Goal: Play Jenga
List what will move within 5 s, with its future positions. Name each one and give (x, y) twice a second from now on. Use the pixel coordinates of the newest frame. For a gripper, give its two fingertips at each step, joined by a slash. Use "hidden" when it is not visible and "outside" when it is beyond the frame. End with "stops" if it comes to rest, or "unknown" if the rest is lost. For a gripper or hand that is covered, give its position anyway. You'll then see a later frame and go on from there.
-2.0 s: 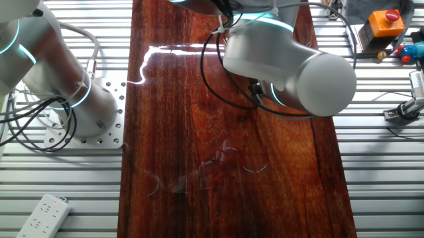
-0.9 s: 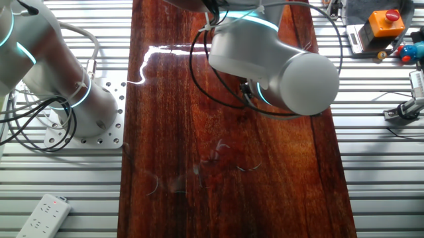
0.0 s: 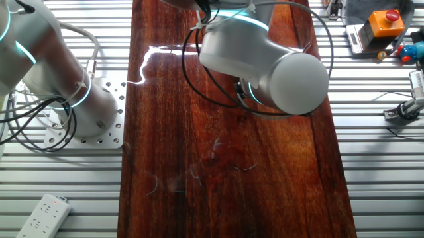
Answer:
gripper: (231, 67)/(235, 86) (228, 70)/(231, 82) (229, 68)/(234, 86) (231, 68)/(236, 88) (232, 69)/(237, 88) (231, 65)/(237, 88) (230, 63)/(238, 88) (230, 63)/(238, 88) (231, 64)/(242, 88) stops

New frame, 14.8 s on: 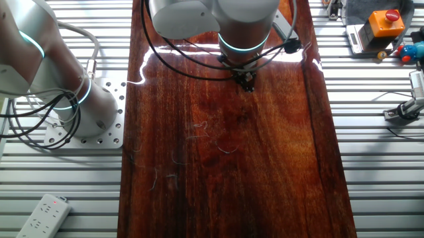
gripper: (229, 66)/(244, 87) (227, 66)/(242, 87) (225, 65)/(240, 87) (222, 62)/(240, 88) (220, 61)/(238, 88) (221, 59)/(238, 86) (222, 62)/(238, 86) (224, 66)/(239, 87) (232, 67)/(246, 88) (233, 66)/(247, 88) (235, 66)/(249, 88)

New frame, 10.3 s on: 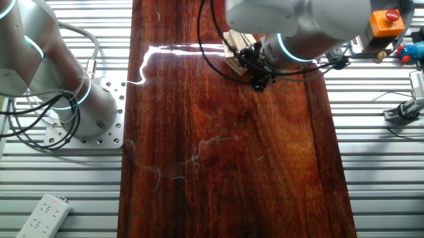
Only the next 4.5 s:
gripper: (241, 68)/(250, 86) (242, 70)/(251, 88) (242, 69)/(251, 87) (242, 66)/(251, 84) (241, 64)/(250, 82) (240, 63)/(248, 82) (240, 61)/(247, 81) (242, 59)/(247, 79) (243, 58)/(247, 79) (246, 57)/(249, 77)

